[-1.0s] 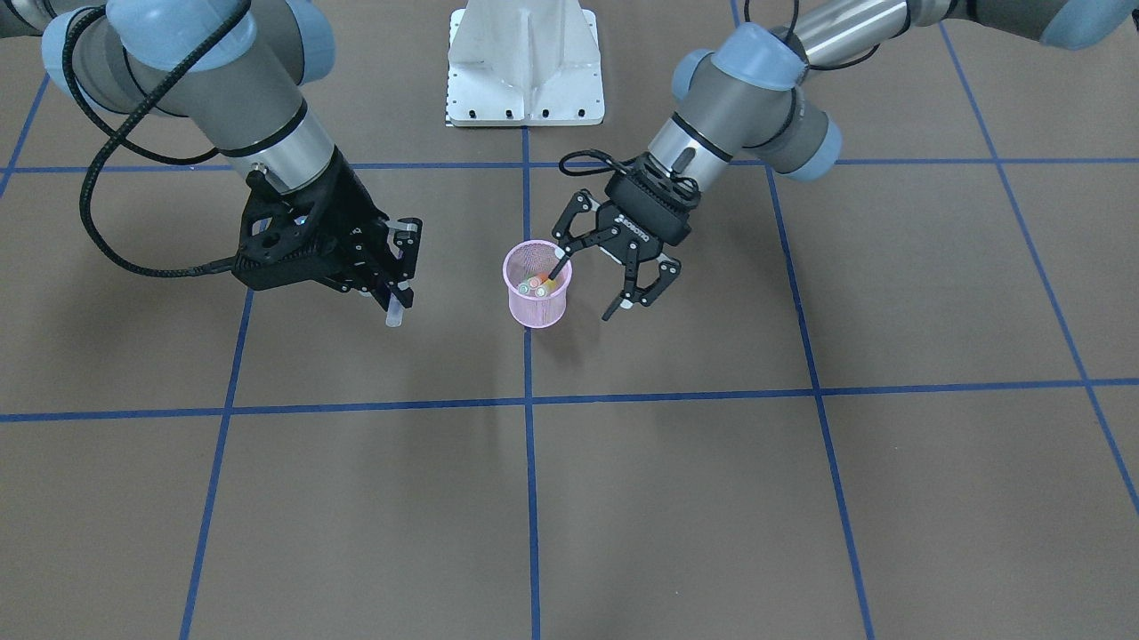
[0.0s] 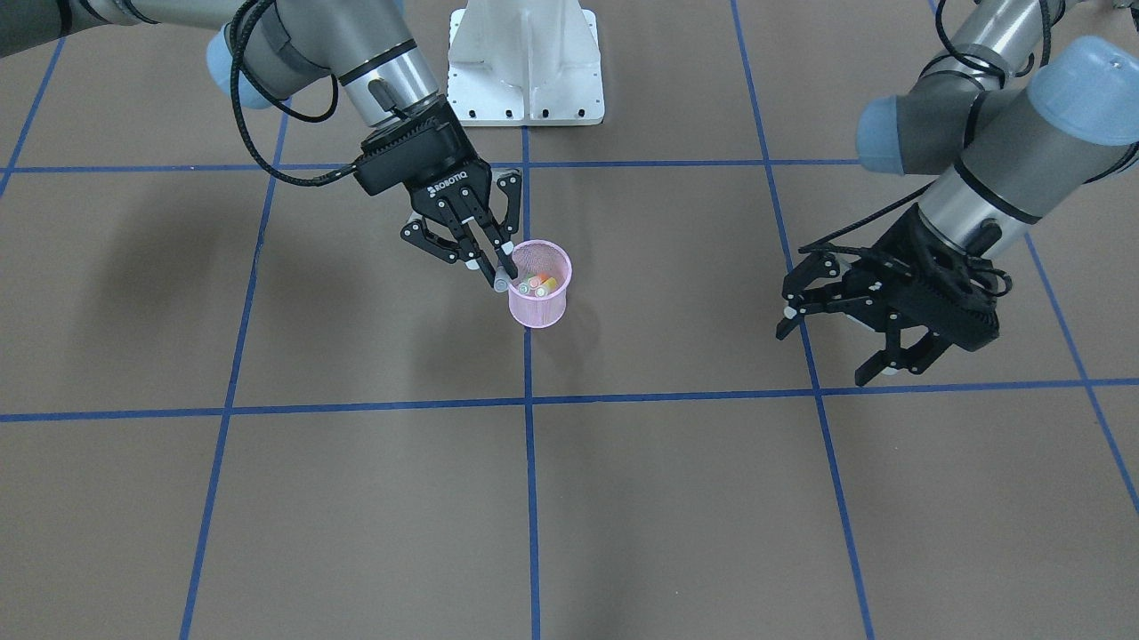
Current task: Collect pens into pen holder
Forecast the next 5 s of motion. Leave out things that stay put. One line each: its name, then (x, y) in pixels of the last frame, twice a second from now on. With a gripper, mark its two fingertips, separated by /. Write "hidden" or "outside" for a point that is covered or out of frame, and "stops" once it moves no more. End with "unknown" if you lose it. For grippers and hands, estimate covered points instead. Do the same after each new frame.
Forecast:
purple pen: (495, 267) (514, 267) (526, 263) (537, 260) (539, 260) (542, 261) (548, 277) stops
robot's left gripper: (850, 379)/(778, 336) (917, 393)/(842, 352) (939, 397)/(863, 360) (947, 395)/(872, 359) (948, 396)/(873, 359) (945, 396)/(871, 359) (947, 396)/(873, 359) (1013, 402)/(930, 366) (1059, 377)/(970, 348) outside/(1110, 340) outside
robot's right gripper: (514, 282)/(500, 289) (534, 281)/(520, 288) (557, 280)/(544, 287) (562, 279)/(549, 287) (561, 282)/(549, 289) (567, 278)/(553, 285) (590, 250)/(541, 278) (551, 227)/(478, 265) (349, 250)/(263, 267) (62, 301)/outside outside

